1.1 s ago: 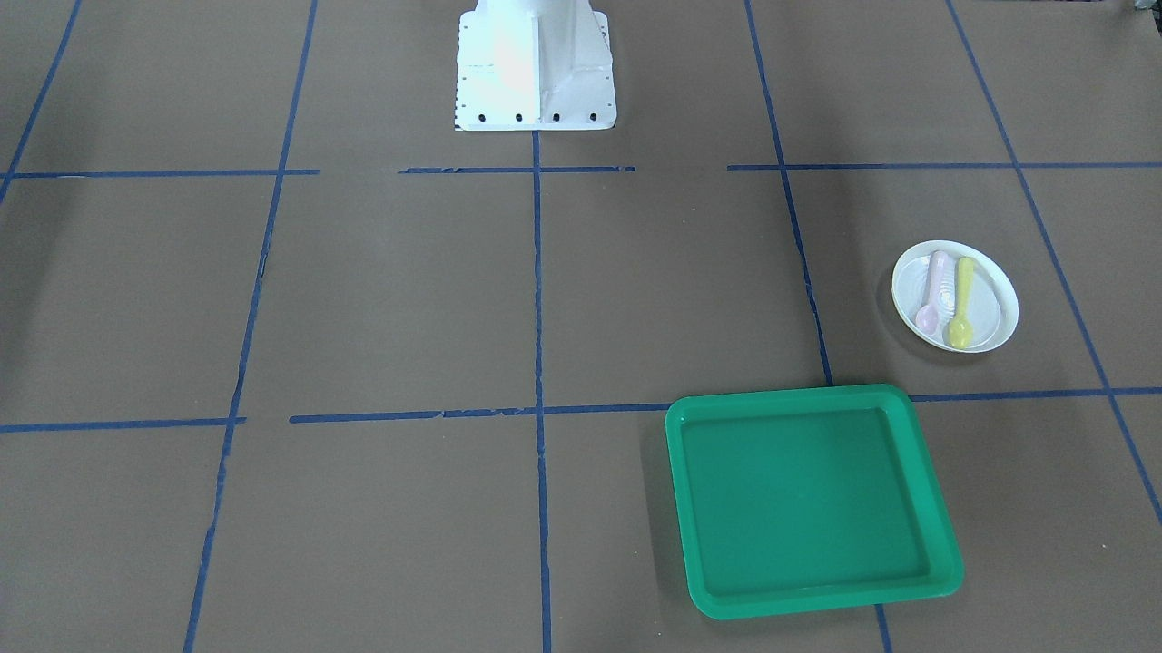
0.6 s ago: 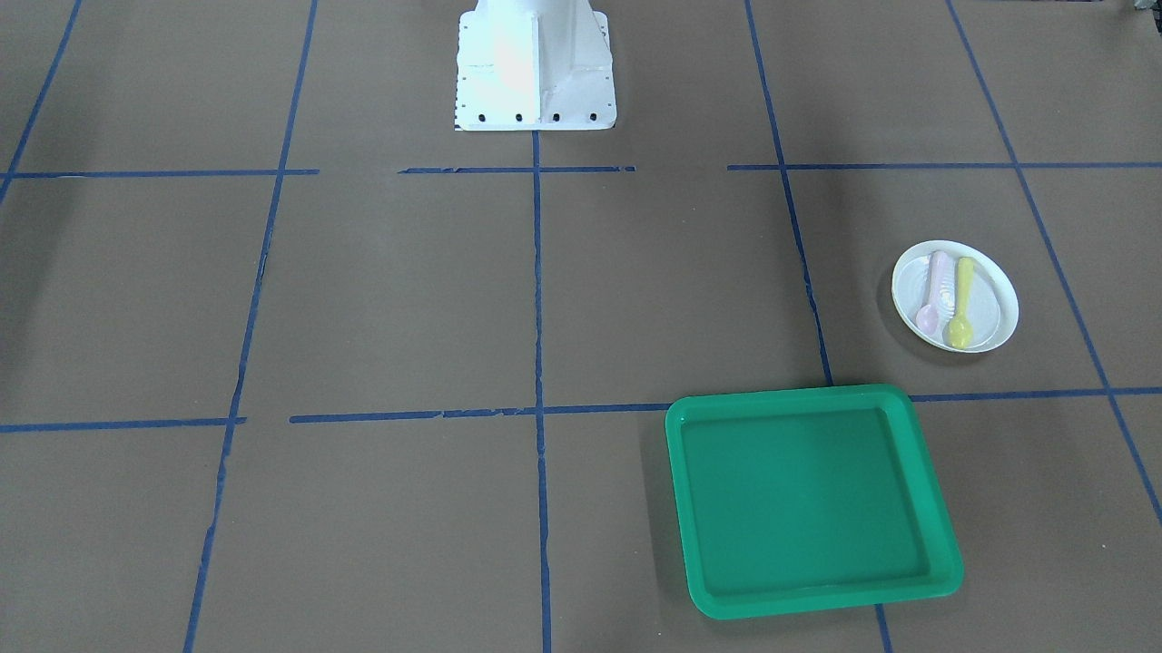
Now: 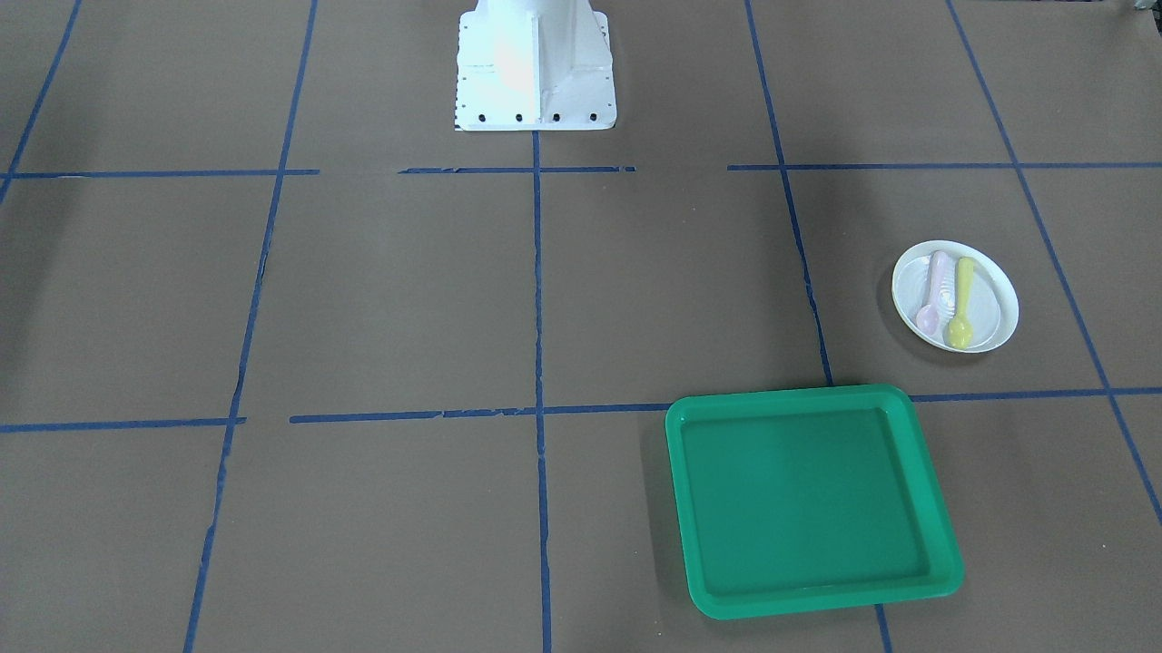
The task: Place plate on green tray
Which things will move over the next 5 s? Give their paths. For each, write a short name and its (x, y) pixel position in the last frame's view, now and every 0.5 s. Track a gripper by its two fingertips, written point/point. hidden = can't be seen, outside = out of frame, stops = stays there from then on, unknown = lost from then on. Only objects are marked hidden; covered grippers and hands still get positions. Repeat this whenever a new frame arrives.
white plate: (955, 296) (955, 296) (955, 296) (955, 296) (955, 296) (954, 299) (953, 303) (948, 303) (940, 300) (929, 313) (902, 421)
pink plastic spoon: (933, 294) (933, 294) (933, 294) (933, 294) (933, 294) (933, 298) (933, 303) (927, 304) (919, 302) (908, 318) (882, 435)
yellow plastic spoon: (962, 305) (962, 305) (962, 305) (962, 305) (962, 305) (960, 307) (956, 311) (950, 310) (944, 307) (935, 320) (910, 428)
black robot gripper: outside outside outside (1006, 306)/(1065, 315) (995, 305)/(1049, 314) (996, 305)/(1032, 313) (1004, 306)/(1016, 311) (1002, 304)/(1007, 307) (996, 299)/(1002, 303) (987, 308)/(993, 312) (961, 394)/(966, 399)

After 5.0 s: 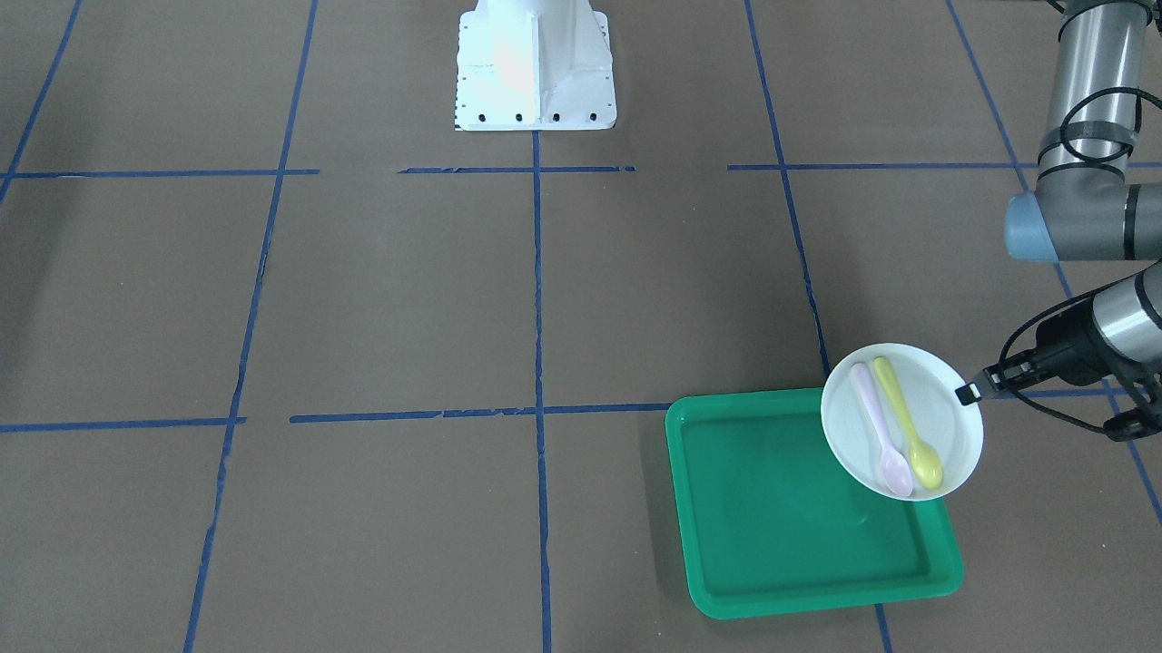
white plate: (902, 421) (845, 463) (803, 494) stops
pink plastic spoon: (882, 435) (830, 479) (792, 510) stops
yellow plastic spoon: (910, 428) (852, 466) (811, 494) stops
black robot gripper: (961, 394)/(966, 399) (895, 423)/(900, 429) (849, 445)/(855, 451) (854, 447)/(863, 453) (878, 427)/(901, 435) (951, 353)/(1015, 364) outside outside outside outside outside

